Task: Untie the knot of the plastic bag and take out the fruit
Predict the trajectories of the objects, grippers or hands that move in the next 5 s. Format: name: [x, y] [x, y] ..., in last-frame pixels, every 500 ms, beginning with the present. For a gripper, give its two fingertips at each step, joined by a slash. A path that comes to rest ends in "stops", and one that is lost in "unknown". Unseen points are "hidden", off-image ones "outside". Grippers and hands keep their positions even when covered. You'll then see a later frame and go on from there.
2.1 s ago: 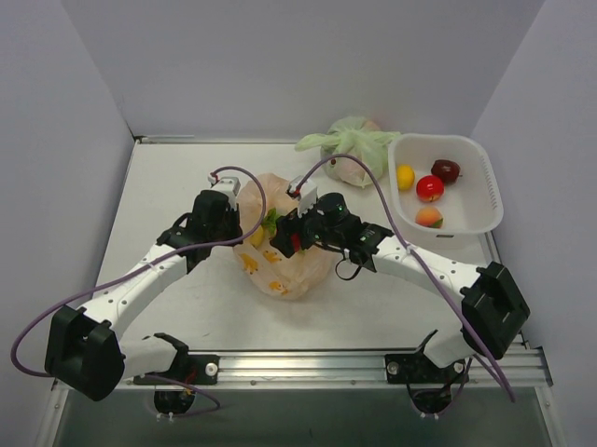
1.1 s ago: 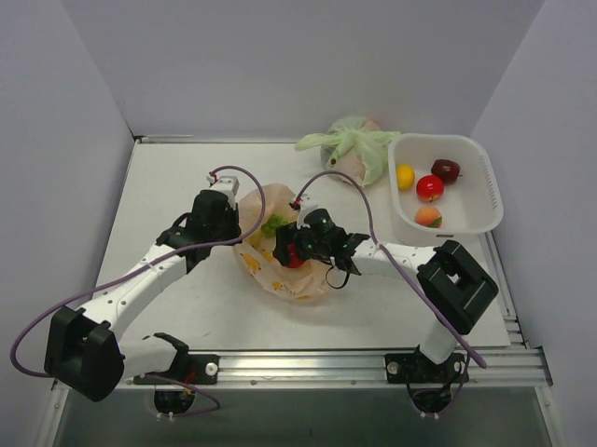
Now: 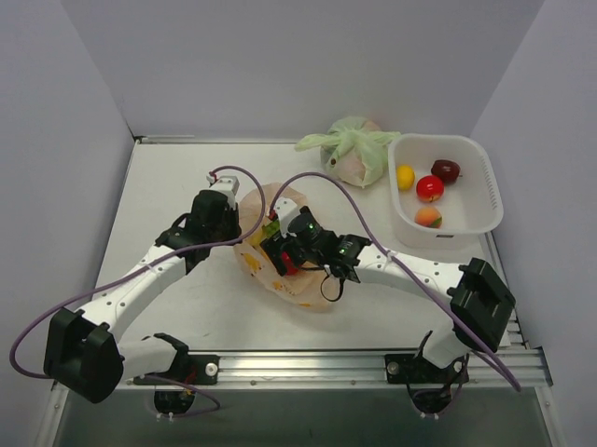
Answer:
red apple: [290, 263] [290, 264] [295, 249] [300, 233] [405, 176] [421, 198] [413, 207] stops
robot's right gripper: [273, 258]/[297, 237] [270, 263]/[291, 242] [276, 267]/[292, 253] [284, 229]/[304, 213] [400, 162]/[427, 164] [422, 170]/[455, 181] [323, 197]/[350, 189] [275, 244]/[291, 232] [280, 237]/[296, 226] [287, 242]/[291, 240] [283, 231]/[287, 228]

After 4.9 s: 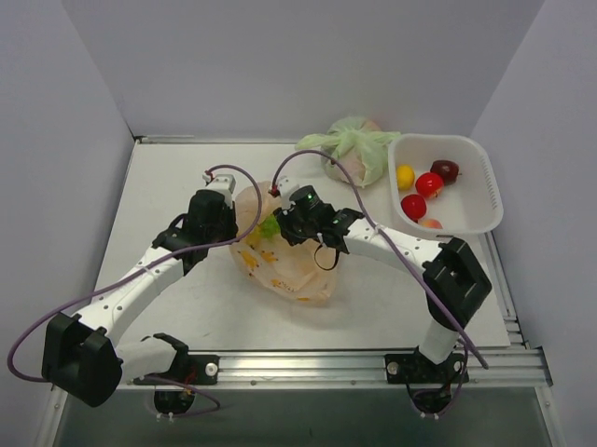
orange plastic bag: [283, 244] [284, 241] [284, 242] [284, 243] [284, 244] [287, 243] [296, 246] [301, 260] [299, 268] [297, 277] [291, 283]
green grapes: [278, 226] [299, 208] [425, 165] hidden hidden [440, 212] stops
green apple: hidden hidden hidden hidden hidden hidden [283, 238] [303, 276] [290, 281] [284, 285] [282, 293]
yellow pear: [251, 237] [250, 235] [250, 235] [250, 235] [251, 235] [256, 233] [285, 246] hidden hidden [320, 266] [312, 266]
robot's left gripper: [236, 228]/[236, 228] [231, 227]/[231, 227] [231, 226]/[231, 226] [232, 226]/[232, 226] [224, 224]/[250, 227] [240, 230]/[240, 230] [274, 208]/[274, 208] [260, 232]/[260, 232] [260, 246]/[260, 246] [260, 261]/[260, 261] [250, 281]/[250, 281]
robot's right gripper: [284, 233]/[287, 230] [312, 217]/[316, 214] [425, 175]/[431, 176] [415, 180]/[448, 190] [369, 210]/[401, 212] [354, 241]/[382, 237] [354, 246]/[381, 240] [320, 275]/[343, 257] [309, 290]/[331, 273] [318, 303]/[339, 288] [303, 291]/[324, 274]

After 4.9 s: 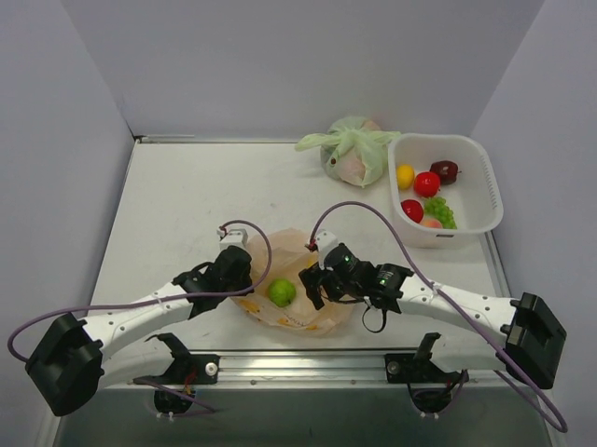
green apple: [282, 292] [282, 293] [282, 293] [327, 229] [377, 196] [422, 188] hidden [408, 196] stops
yellow pear: [312, 266] hidden hidden [310, 270] [310, 270] [311, 269] [311, 270] [314, 271] [312, 268] [293, 271] [295, 269]
robot's right gripper: [308, 295]/[329, 278] [273, 290]/[294, 273] [271, 292]/[284, 283] [287, 252]/[301, 240] [411, 170]/[430, 172] [418, 158]/[450, 166] [321, 209]/[349, 195] [302, 264]/[321, 247] [335, 257]/[338, 255] [315, 269]/[321, 266] [301, 249]/[325, 236]

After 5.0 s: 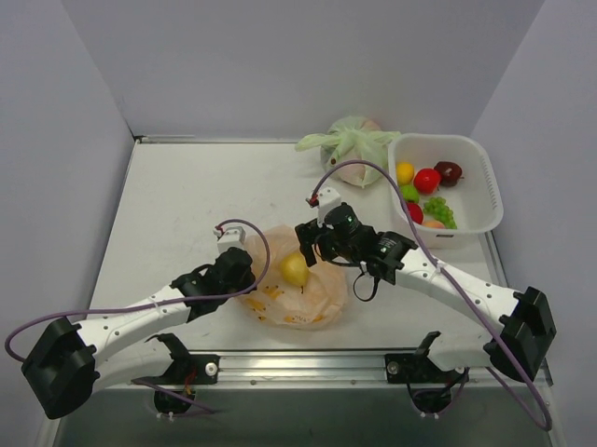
orange plastic bag: [293, 278] [293, 278] [293, 278] [292, 277] [288, 277] [285, 278] [266, 261] [244, 248] stops
yellow pear: [295, 269] [296, 272] [292, 275] [298, 257] [398, 191] [452, 204] [456, 199] stops
robot's left gripper: [253, 277]/[253, 277] [253, 277]/[253, 277] [254, 277]/[254, 277] [249, 275]/[249, 275] [242, 272]/[242, 272] [237, 272]/[237, 272] [215, 250]/[215, 250] [183, 252]/[206, 239] [139, 264]/[170, 250] [126, 273]/[160, 260] [128, 275]/[162, 261]
robot's right gripper: [302, 249]/[326, 236] [285, 267]/[308, 254] [277, 274]/[292, 264] [287, 259]/[302, 245] [388, 180]/[411, 178] [446, 172]/[477, 187] [460, 166]/[493, 185] [424, 230]/[458, 238] [441, 265]/[480, 270] [432, 271]/[471, 276] [431, 271]/[471, 276]

